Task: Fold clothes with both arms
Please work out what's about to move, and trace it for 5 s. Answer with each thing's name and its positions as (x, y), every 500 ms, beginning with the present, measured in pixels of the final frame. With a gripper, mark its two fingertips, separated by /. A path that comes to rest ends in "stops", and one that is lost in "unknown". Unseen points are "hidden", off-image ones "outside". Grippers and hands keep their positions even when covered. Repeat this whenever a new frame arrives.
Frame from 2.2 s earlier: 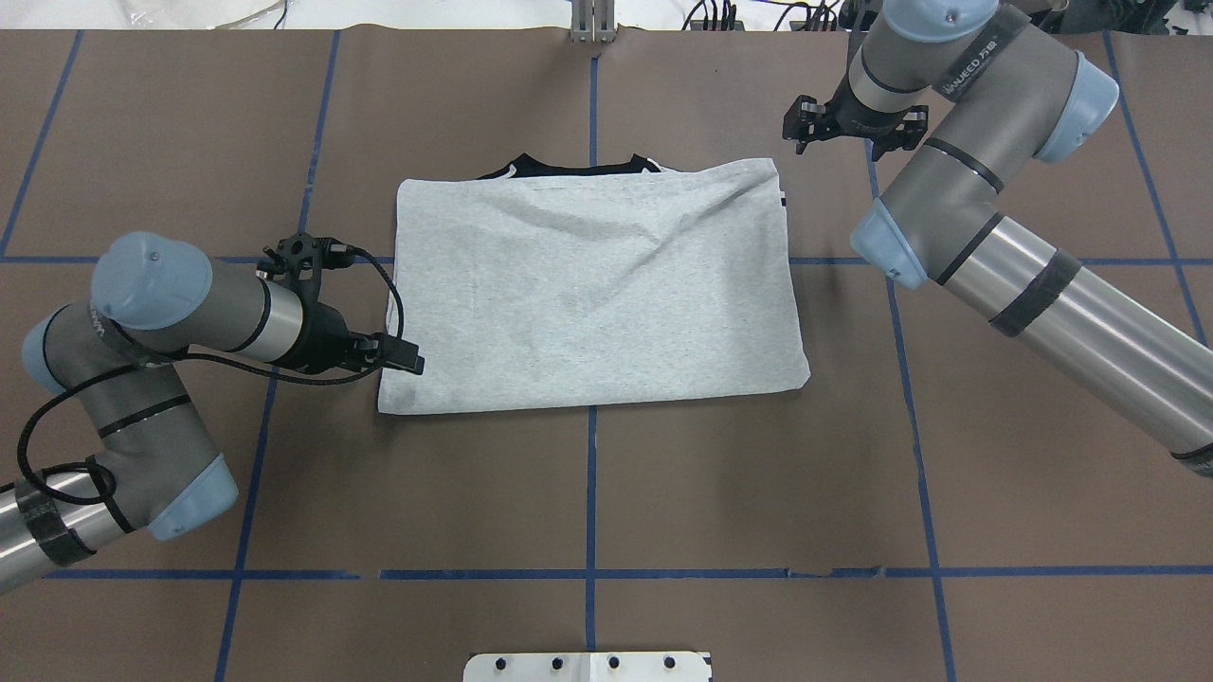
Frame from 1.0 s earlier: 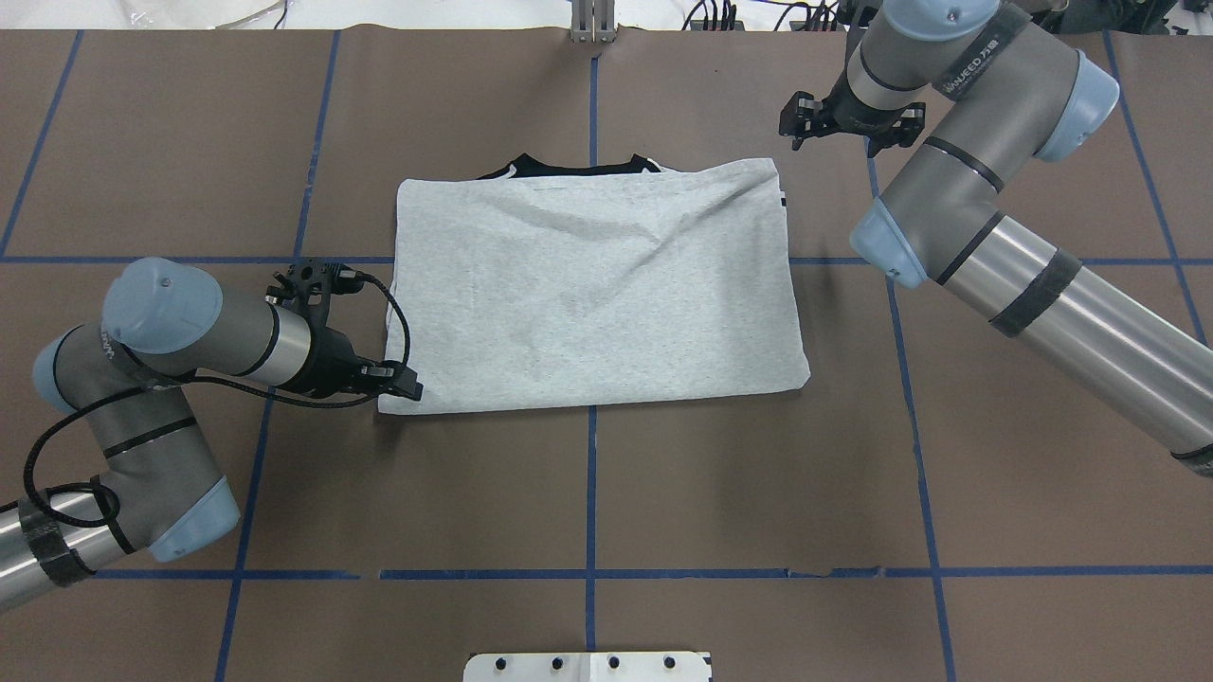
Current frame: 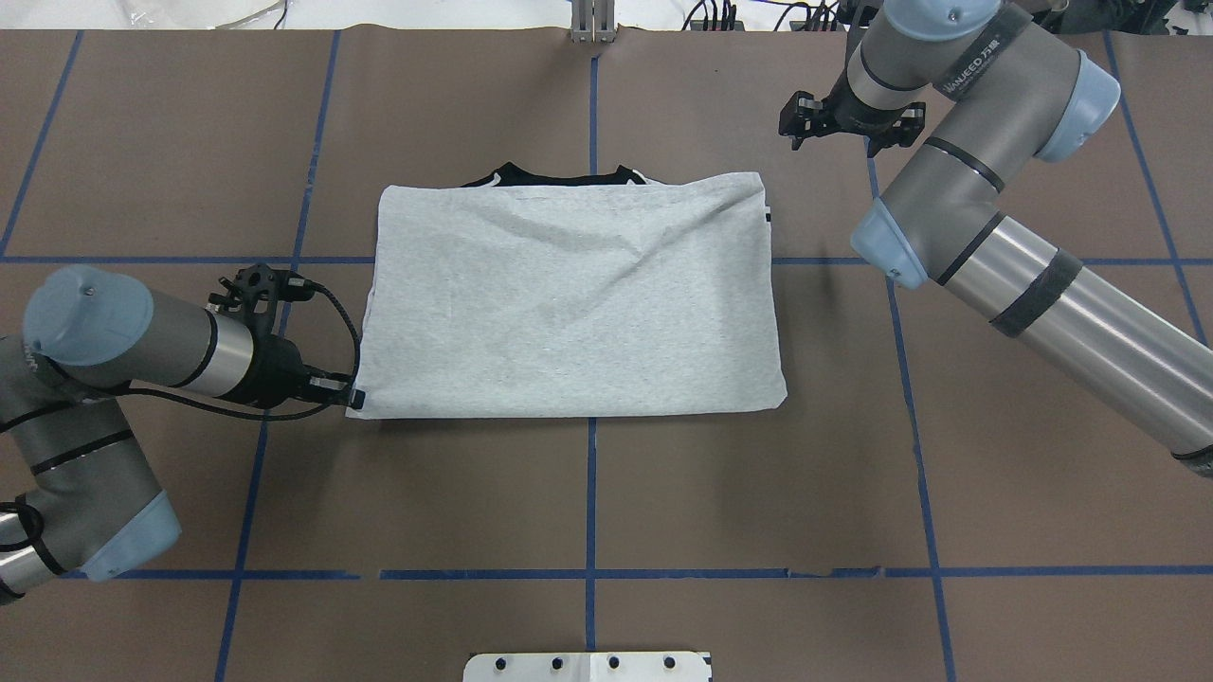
grey T-shirt with black trim: (572, 297) (510, 295) (475, 279) (456, 256) (445, 243) (445, 243) (445, 243) (445, 243) (447, 243) (469, 259) (493, 276)
robot's left gripper: (352, 396)/(353, 397) (252, 273)/(253, 273) (256, 141)/(256, 141) (284, 89)/(285, 89) (263, 72)/(305, 86) (245, 84)/(303, 104) stops
robot's right gripper: (797, 144)/(866, 151) (791, 146)/(860, 153) (756, 154)/(823, 166) (709, 151)/(776, 167) (610, 142)/(671, 168) (558, 162)/(614, 187) (557, 186)/(600, 203) (561, 198)/(596, 212) (576, 208)/(579, 209) (578, 215)/(582, 216) (658, 296)/(662, 297)

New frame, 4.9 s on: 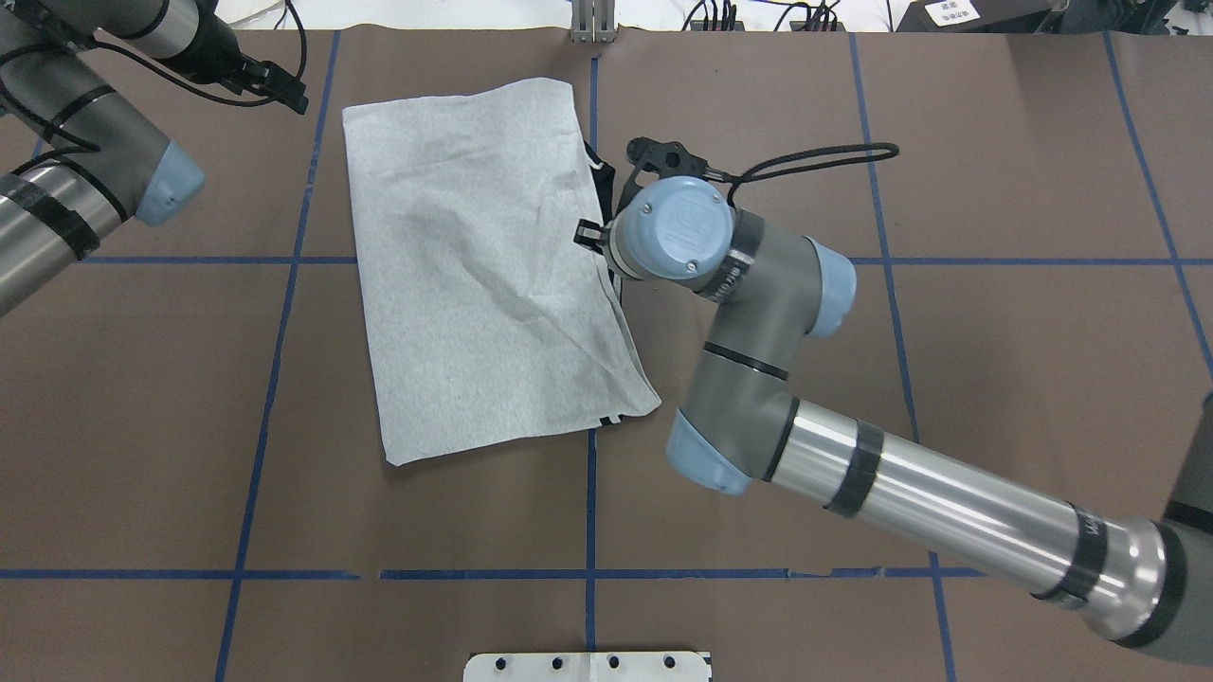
grey T-shirt with black trim: (489, 273) (517, 292) (544, 311) (557, 320) stops
robot's left gripper: (243, 89)/(301, 108) (242, 89)/(301, 108) (240, 92)/(299, 111) (250, 116)/(306, 129) (289, 234)/(347, 233) (368, 384)/(427, 376) (402, 459)/(463, 449) (409, 480)/(469, 470) (412, 490)/(468, 482) (417, 492)/(465, 485) (437, 490)/(453, 488)
robot's right gripper: (647, 284)/(651, 285) (692, 334)/(698, 335) (658, 326)/(718, 340) (638, 348)/(708, 374) (637, 383)/(703, 421) (642, 393)/(708, 431) stops

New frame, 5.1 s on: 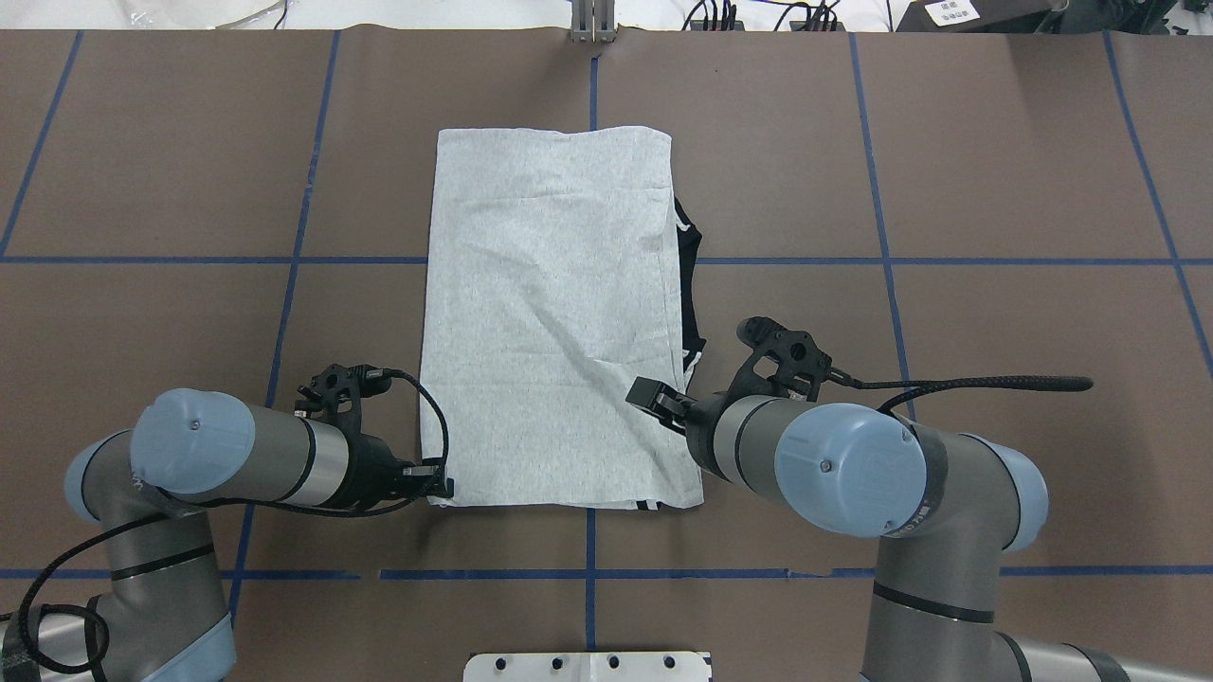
grey T-shirt with black trim: (557, 320) (557, 320) (557, 322) (557, 322) (557, 322) (557, 322) (559, 332) (561, 346) (568, 388) (576, 442) (576, 415)
robot's left gripper: (439, 490)/(452, 488) (447, 490)/(449, 489) (452, 489)/(454, 489) (454, 489)/(457, 489) (454, 490)/(457, 489) (454, 490)/(457, 489) (454, 490)/(457, 489) (458, 491)/(460, 491) (460, 526)/(462, 525) (439, 572)/(442, 572) (469, 471)/(472, 470)
robot's right gripper: (643, 400)/(709, 437) (644, 427)/(706, 472) (647, 444)/(701, 497) (634, 446)/(685, 498) (627, 454)/(675, 504) (621, 457)/(666, 505) (627, 471)/(642, 490) (629, 470)/(634, 476) (659, 503)/(665, 511) (694, 541)/(702, 549) (655, 443)/(662, 450)

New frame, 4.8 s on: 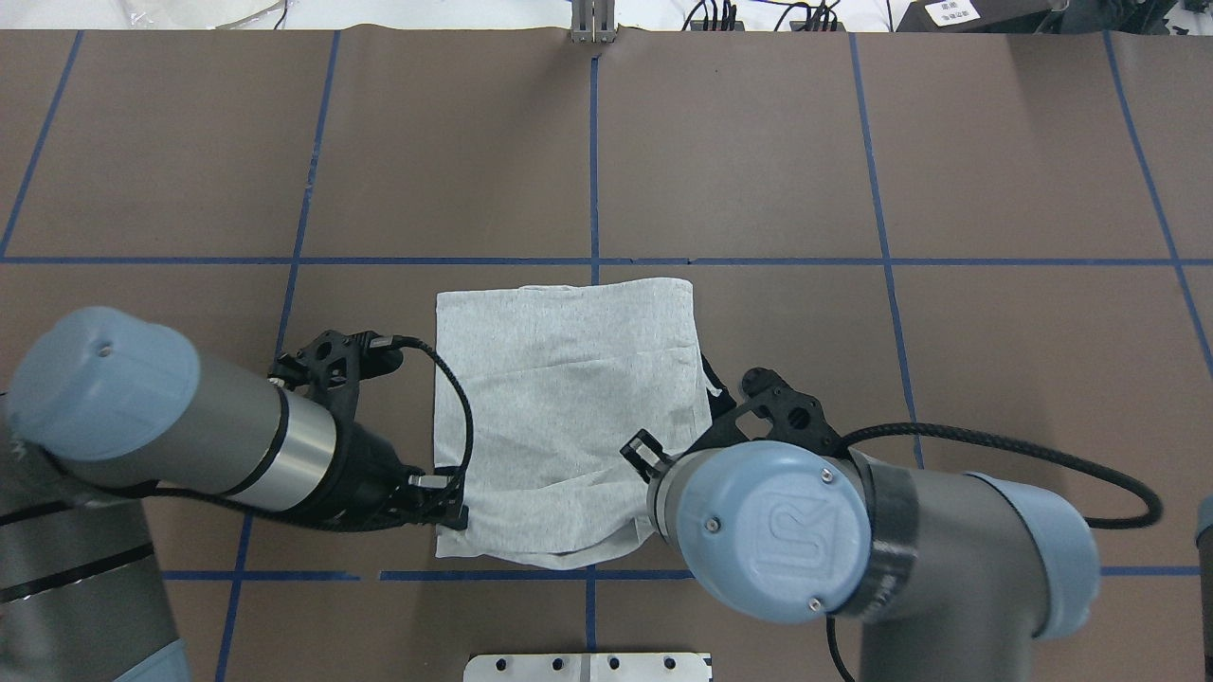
grey T-shirt with black trim: (576, 424) (576, 402) (576, 392) (576, 383) (577, 380) (578, 377) stops
robot's left gripper: (456, 527)/(459, 527) (463, 409)/(466, 409) (458, 343)/(461, 342) (459, 326)/(461, 326) (457, 327)/(460, 327) (407, 298)/(455, 298) (355, 267)/(420, 274) (353, 266)/(418, 273) (353, 267)/(419, 273) (391, 305)/(456, 308) (444, 415)/(505, 419)
robot's right gripper: (670, 493)/(677, 500) (655, 391)/(661, 397) (649, 352)/(655, 358) (645, 322)/(651, 327) (643, 304)/(649, 310) (613, 273)/(659, 305) (571, 325)/(635, 359) (602, 305)/(665, 329) (687, 199)/(750, 216) (732, 143)/(798, 157) (733, 141)/(799, 156)

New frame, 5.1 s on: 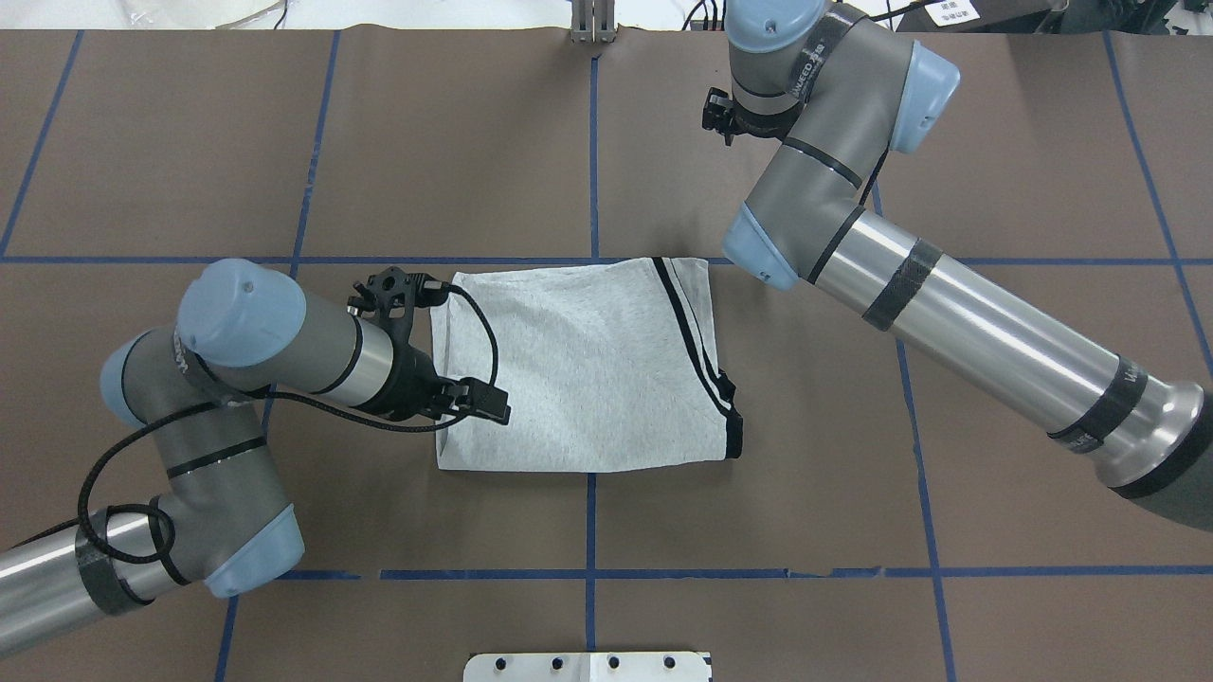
robot's left gripper: (445, 424)/(506, 428) (451, 441)/(511, 446) (456, 440)/(516, 444) (458, 432)/(519, 433) (459, 431)/(519, 432) (472, 443)/(506, 445) (455, 461)/(476, 462) (457, 469)/(461, 469) (445, 472)/(453, 472) (409, 456)/(448, 456) (446, 437)/(486, 430)

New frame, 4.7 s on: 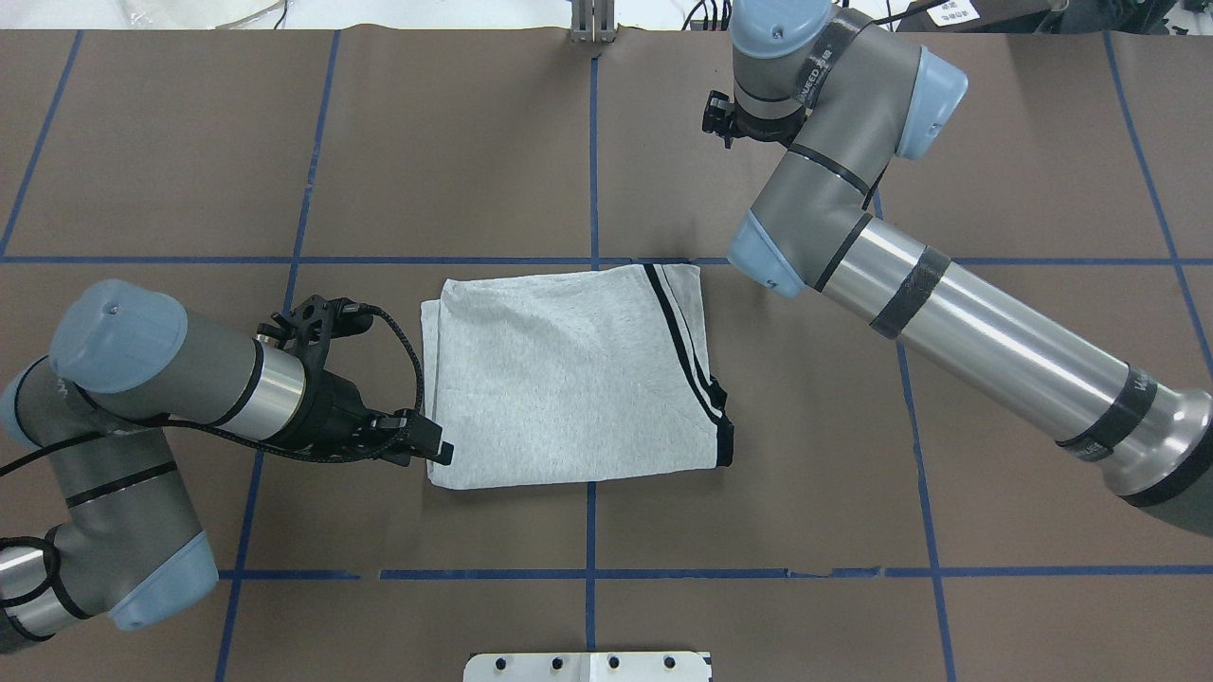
robot's left gripper: (421, 449)/(461, 445) (447, 441)/(486, 435) (448, 464)/(488, 458) (444, 475)/(485, 470) (423, 442)/(485, 436) (328, 326)/(399, 339) (111, 213)/(186, 247) outside outside outside outside
robot's right gripper: (733, 144)/(800, 159) (736, 147)/(803, 162) (738, 147)/(804, 162) (738, 149)/(805, 164) (752, 141)/(821, 152) (909, 106)/(986, 103) (1185, 133)/outside outside outside stops

